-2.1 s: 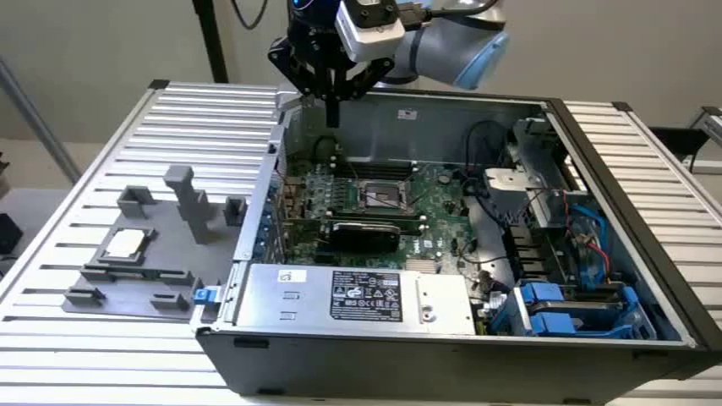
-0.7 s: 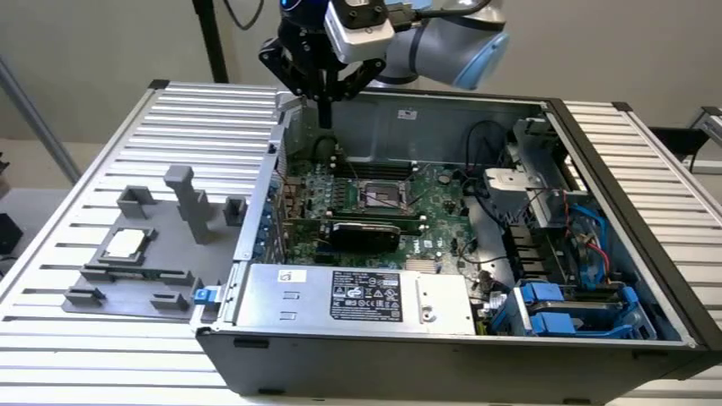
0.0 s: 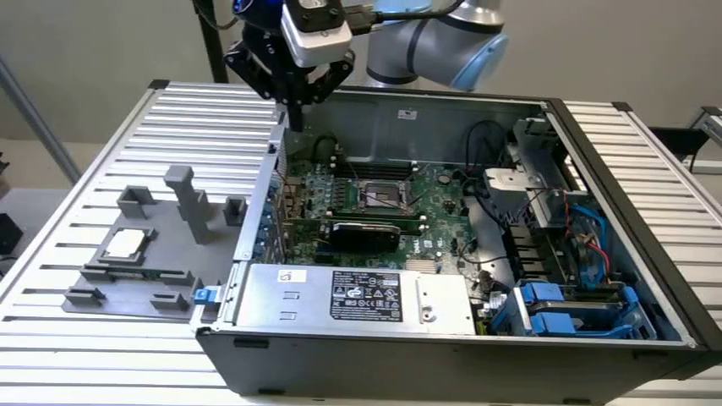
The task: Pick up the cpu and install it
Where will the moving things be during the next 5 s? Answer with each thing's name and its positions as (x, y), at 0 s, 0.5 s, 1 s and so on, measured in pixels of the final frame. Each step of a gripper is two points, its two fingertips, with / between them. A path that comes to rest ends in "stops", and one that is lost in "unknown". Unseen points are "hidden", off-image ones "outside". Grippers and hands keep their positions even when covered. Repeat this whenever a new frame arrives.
gripper: (300, 129)/(300, 129) (280, 131)/(280, 131) (260, 131)/(260, 131) (240, 132)/(239, 131) (219, 132)/(219, 132) (199, 132)/(198, 132) (179, 132)/(178, 132) (159, 134)/(159, 134) (141, 139)/(140, 139) (123, 145)/(122, 145) (105, 150)/(105, 150)

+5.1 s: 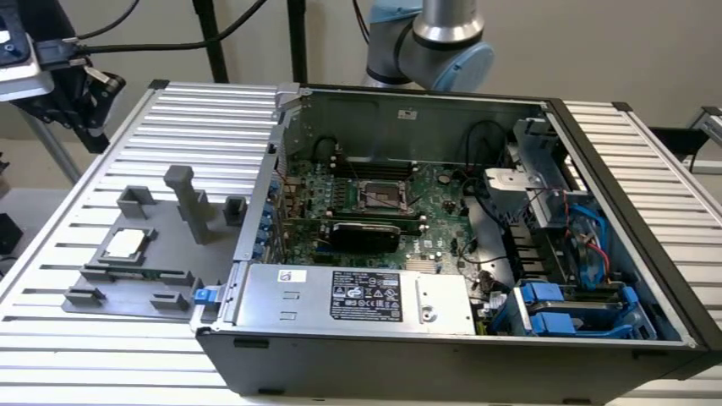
gripper: (102, 151)/(101, 151) (84, 155)/(84, 155) (74, 156)/(74, 156) (74, 156)/(74, 156) (74, 156)/(74, 156) (78, 157)/(70, 156) (87, 157)/(61, 155) (94, 156)/(51, 153) (101, 154)/(41, 150) (105, 159)/(41, 154) (108, 165)/(45, 161)

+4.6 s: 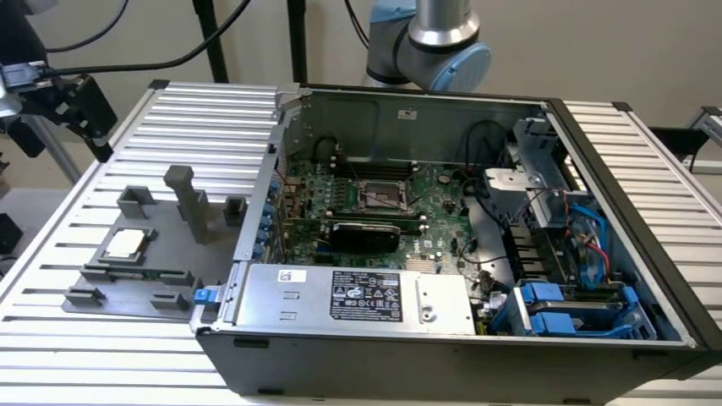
gripper: (106, 160)/(42, 155) (109, 166)/(46, 162) (112, 173)/(49, 169) (114, 180)/(52, 176) (119, 188)/(58, 184) (125, 196)/(64, 192) (130, 204)/(70, 200) (134, 210)/(75, 206) (137, 214)/(78, 210) (140, 219)/(82, 215) (142, 223)/(85, 220)

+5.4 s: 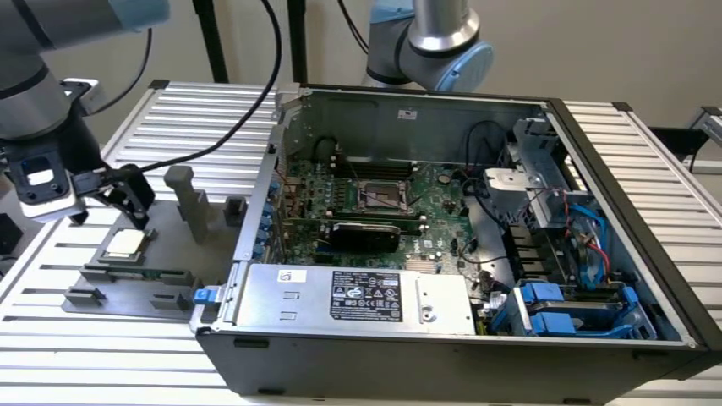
gripper: (142, 227)/(86, 223) (142, 231)/(86, 227) (142, 235)/(87, 231) (144, 238)/(90, 234) (147, 239)/(94, 236) (150, 242)/(97, 238) (152, 245)/(100, 241) (153, 246)/(102, 243) (151, 247)/(105, 244) stops

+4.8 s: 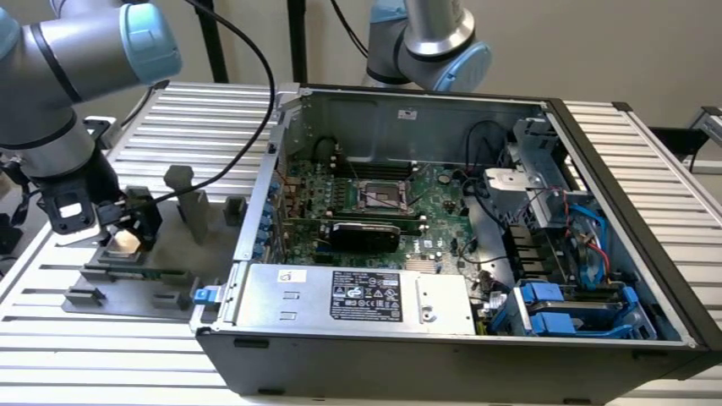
silver square CPU: (126, 242) (126, 242) (126, 242) (126, 242) (125, 242) (124, 241) (120, 236) (113, 227) (106, 217) (100, 205) (101, 193)
gripper: (150, 247)/(108, 244) (149, 247)/(107, 244) (149, 246)/(107, 243) (147, 247)/(108, 244) (144, 247)/(113, 245) (143, 247)/(113, 245) (139, 241)/(109, 239) (133, 231)/(102, 229) (127, 221)/(95, 218) (124, 210)/(90, 207) (122, 197)/(87, 195)

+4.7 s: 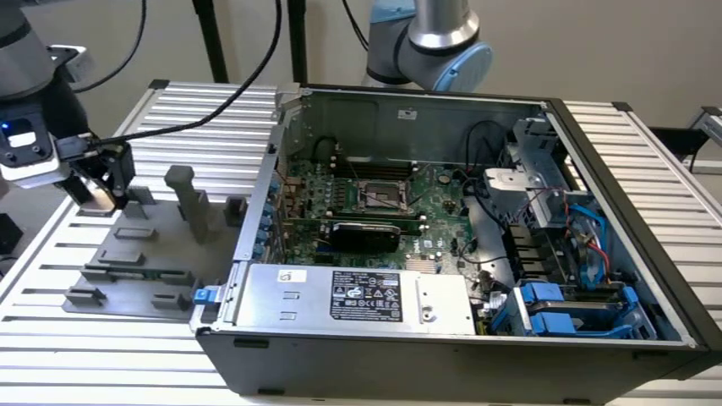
silver square CPU: (98, 201) (103, 188) (108, 175) (113, 162) (125, 148) (138, 133) (153, 119) (171, 110) (194, 109) (217, 107) (241, 105)
gripper: (123, 205)/(88, 202) (122, 192)/(87, 190) (129, 180)/(92, 177) (140, 166)/(102, 163) (153, 152)/(114, 149) (167, 136)/(126, 133) (183, 121)/(141, 118) (203, 114)/(160, 111) (225, 113)/(183, 110) (247, 112)/(205, 109) (270, 110)/(228, 107)

